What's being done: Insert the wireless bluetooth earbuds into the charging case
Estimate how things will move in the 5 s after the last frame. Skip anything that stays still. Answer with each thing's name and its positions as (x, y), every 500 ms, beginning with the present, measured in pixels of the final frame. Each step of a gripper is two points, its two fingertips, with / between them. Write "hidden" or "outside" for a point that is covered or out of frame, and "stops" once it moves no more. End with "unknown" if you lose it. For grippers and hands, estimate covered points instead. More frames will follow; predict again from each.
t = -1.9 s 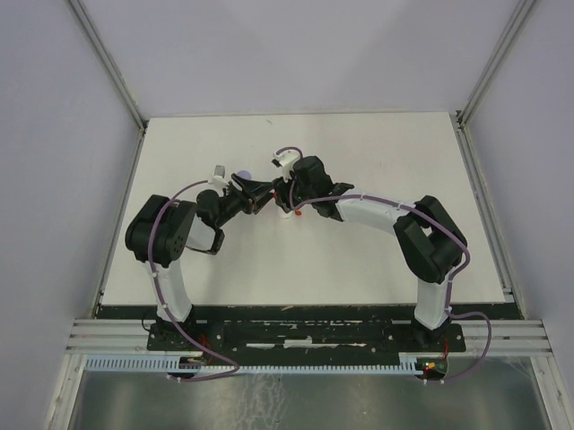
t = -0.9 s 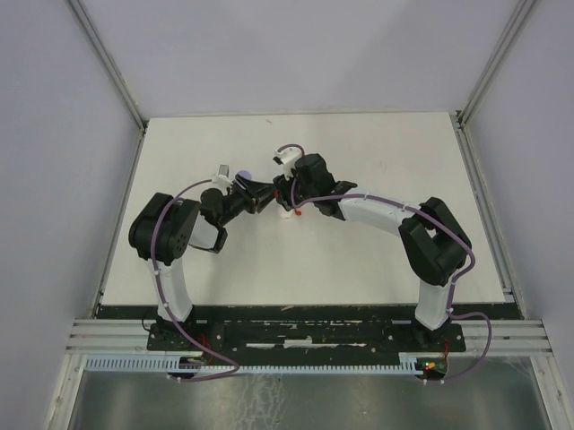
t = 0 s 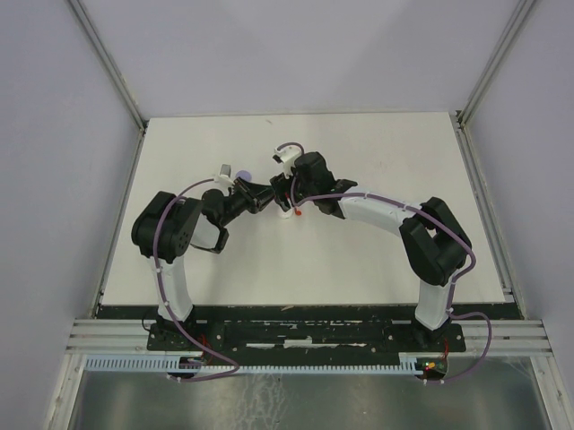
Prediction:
orange charging case: (281, 193) (283, 190) (287, 191) (290, 192) (290, 187) (291, 183) (297, 184) (291, 187) (284, 187) stops
robot's left gripper: (279, 190)/(279, 188) (279, 190)/(280, 187) (286, 191)/(287, 188) (287, 189)/(288, 187) (288, 184)/(288, 182) (289, 179)/(289, 177) (293, 181)/(292, 178) (282, 186)/(281, 183) (280, 186)/(279, 183) (282, 183)/(281, 180) (284, 184)/(284, 181)
robot's right gripper: (275, 200)/(292, 188) (294, 177)/(321, 167) (294, 191)/(319, 182) (297, 197)/(323, 188) (298, 189)/(324, 182) (295, 185)/(320, 179) (303, 182)/(328, 179) (310, 183)/(336, 180) (299, 195)/(325, 189) (293, 198)/(318, 192) (293, 199)/(318, 193)

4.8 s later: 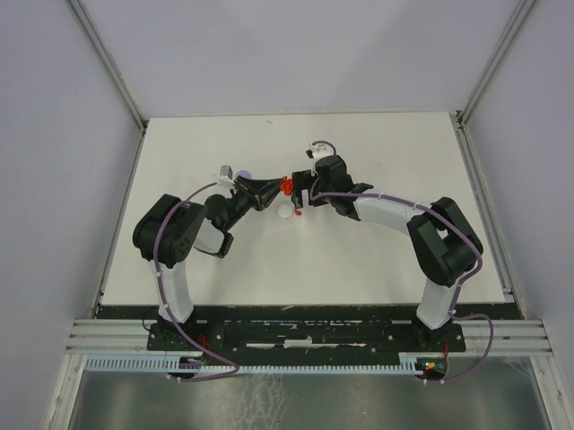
orange charging case: (286, 185) (287, 185) (287, 184) (288, 184) (284, 185) (273, 185) (270, 185) (267, 186) stops
robot's left gripper: (284, 184)/(283, 181) (284, 184)/(284, 181) (284, 183)/(283, 179) (284, 182)/(284, 179) (282, 182)/(282, 179) (268, 184)/(267, 181) (266, 184)/(265, 181) stops
robot's right gripper: (292, 199)/(317, 192) (293, 199)/(318, 193) (292, 198)/(318, 192) (293, 198)/(318, 192) (304, 197)/(330, 191) (305, 205)/(327, 199) (299, 211)/(320, 203) (299, 182)/(320, 177) (303, 177)/(320, 174) (308, 174)/(324, 172) (308, 172)/(321, 170)

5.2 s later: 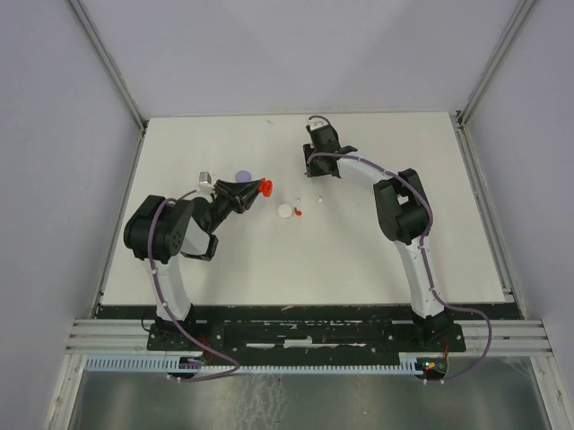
orange charging case: (265, 187) (265, 187) (265, 187) (265, 187) (269, 188) (276, 188) (277, 188) hidden (285, 189) stops
orange earbud A: (308, 173) (308, 173) (308, 173) (309, 173) hidden hidden hidden hidden (291, 186) stops
robot's left gripper: (261, 185)/(261, 182) (261, 186)/(261, 183) (261, 186)/(260, 182) (261, 186)/(260, 182) (262, 186)/(261, 183) (271, 185)/(271, 182) (273, 186)/(273, 182) (276, 189)/(276, 185) (281, 190)/(281, 186) stops
robot's right gripper: (309, 172)/(319, 170) (308, 171)/(316, 169) (310, 171)/(314, 170) (310, 171)/(313, 170) (317, 176)/(320, 175) (309, 183)/(312, 181) (311, 183)/(314, 180) (296, 181)/(298, 177) (292, 180)/(293, 176) (292, 188)/(293, 184) (292, 192)/(292, 188)

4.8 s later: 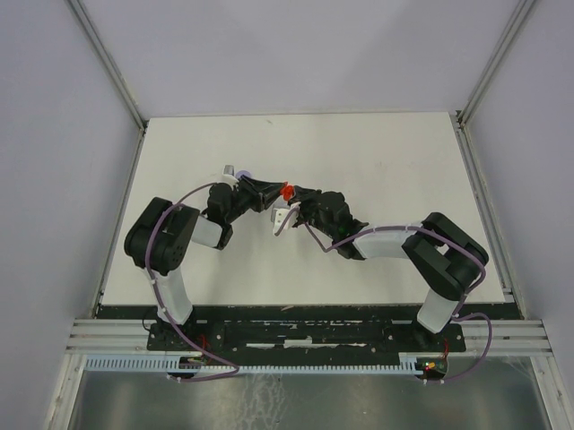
orange charging case: (287, 192) (288, 192) (288, 192) (288, 192) (288, 191) (287, 190) (287, 188) (288, 186) (288, 185) (288, 184) (285, 175)
orange earbud A: (291, 190) (291, 190) (291, 190) (291, 190) (290, 189) (290, 188) (290, 187) (291, 185) (291, 184) (291, 183) (289, 175)
robot's left gripper: (284, 189)/(284, 185) (285, 191)/(286, 187) (285, 190)/(286, 186) (285, 190)/(286, 186) (285, 189)/(286, 185) (285, 187)/(285, 183) (284, 186)/(285, 182) (284, 183)/(284, 179) (284, 181)/(284, 178) (283, 182)/(284, 178) (280, 169)/(280, 165)

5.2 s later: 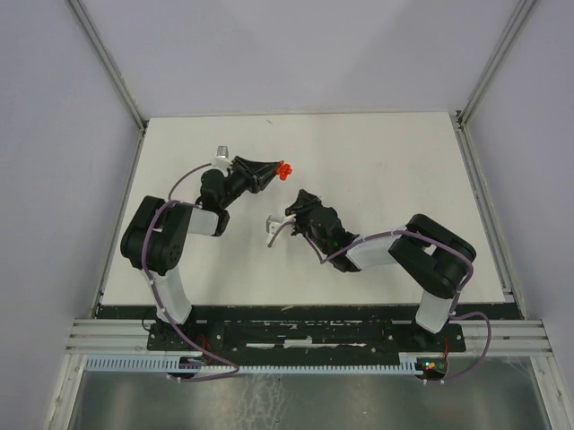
orange charging case: (284, 170) (281, 176) (293, 184) (303, 186) (308, 187) (297, 186) (276, 186) (266, 183) (259, 182) stops
orange earbud A: (289, 170) (285, 176) (298, 184) (308, 186) (312, 187) (301, 186) (279, 185) (269, 182) (262, 181) stops
robot's left gripper: (278, 167)/(279, 164) (276, 174)/(276, 170) (290, 181)/(290, 178) (302, 185)/(302, 182) (307, 183)/(308, 180) (308, 183)/(309, 180) (273, 185)/(272, 181) (259, 180)/(258, 177) (255, 181)/(254, 178) stops
robot's right gripper: (299, 197)/(299, 190) (322, 177)/(343, 158) (330, 190)/(356, 178) (322, 195)/(347, 183) (318, 195)/(342, 184) (311, 199)/(334, 187) (311, 207)/(333, 196) (297, 222)/(318, 208) (293, 213)/(314, 199) (303, 208)/(324, 195) (326, 203)/(350, 193)

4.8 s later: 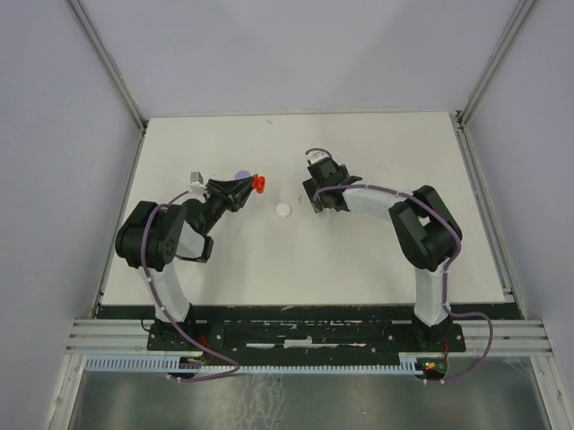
robot's right gripper: (322, 203)/(345, 193) (340, 202)/(365, 194) (336, 202)/(362, 195) (333, 202)/(358, 195) (326, 196)/(351, 190) (324, 193)/(349, 187) (325, 196)/(351, 190) (320, 207)/(344, 198) (316, 201)/(341, 193) (312, 195)/(336, 186) (313, 196)/(338, 187)

